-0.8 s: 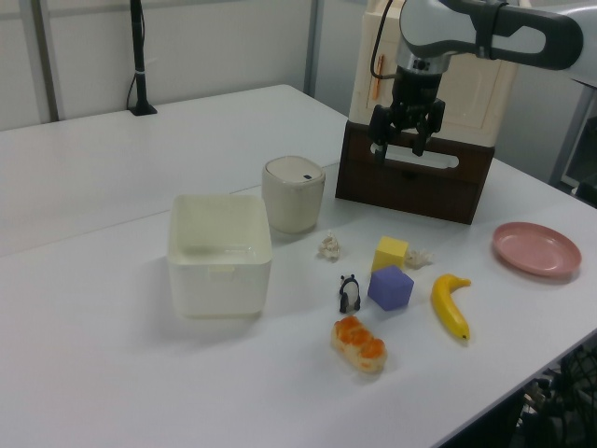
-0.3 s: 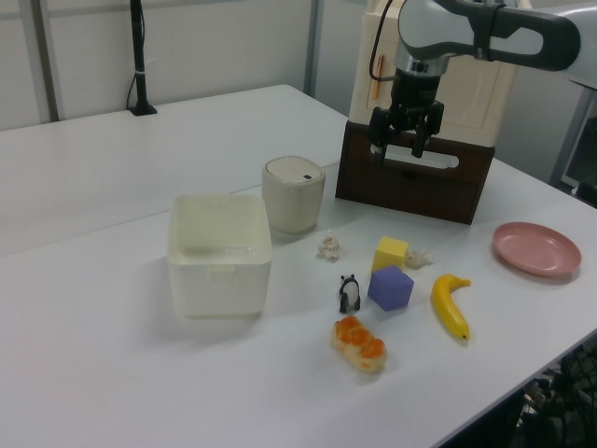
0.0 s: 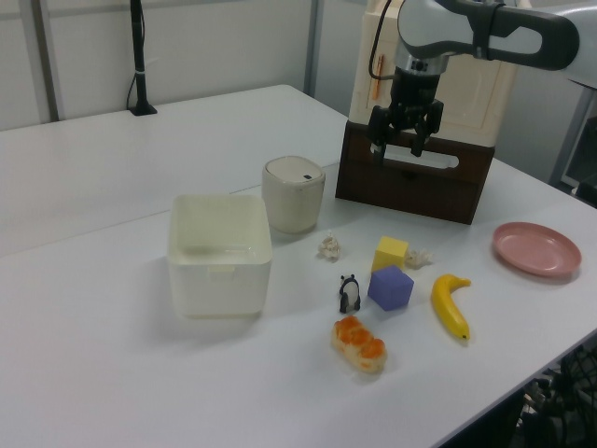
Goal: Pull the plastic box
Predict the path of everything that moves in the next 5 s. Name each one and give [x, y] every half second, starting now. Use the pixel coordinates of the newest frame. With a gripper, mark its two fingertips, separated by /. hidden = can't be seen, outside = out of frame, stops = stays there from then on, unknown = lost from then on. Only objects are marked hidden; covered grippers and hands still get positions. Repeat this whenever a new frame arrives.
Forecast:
white plastic box: [220, 254] [220, 254] [220, 254] [220, 254] [220, 254] [220, 254] [220, 254] [220, 254] [221, 253] [239, 250] [254, 250]
gripper: [415, 156]/[379, 163] [414, 156]/[379, 164] [413, 159]/[379, 167] [411, 166]/[379, 175] [402, 180]/[368, 189] [337, 202]/[296, 204] [302, 223]/[263, 222] [282, 228]/[248, 225] [265, 234]/[262, 234] [286, 232]/[284, 231] [304, 231]/[302, 231]

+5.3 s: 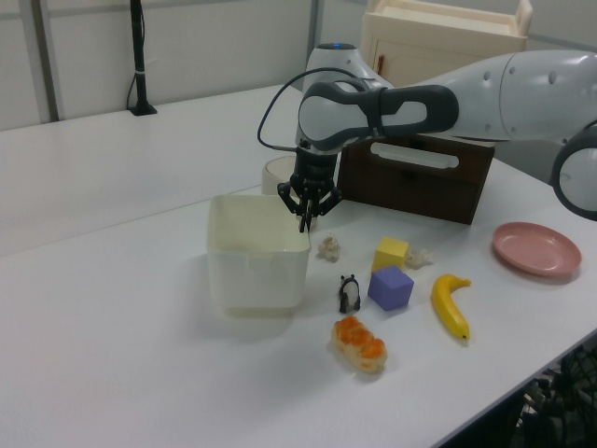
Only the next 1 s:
gripper: [305, 231]/[303, 231] [313, 232]/[297, 231] [330, 217]/[288, 216]

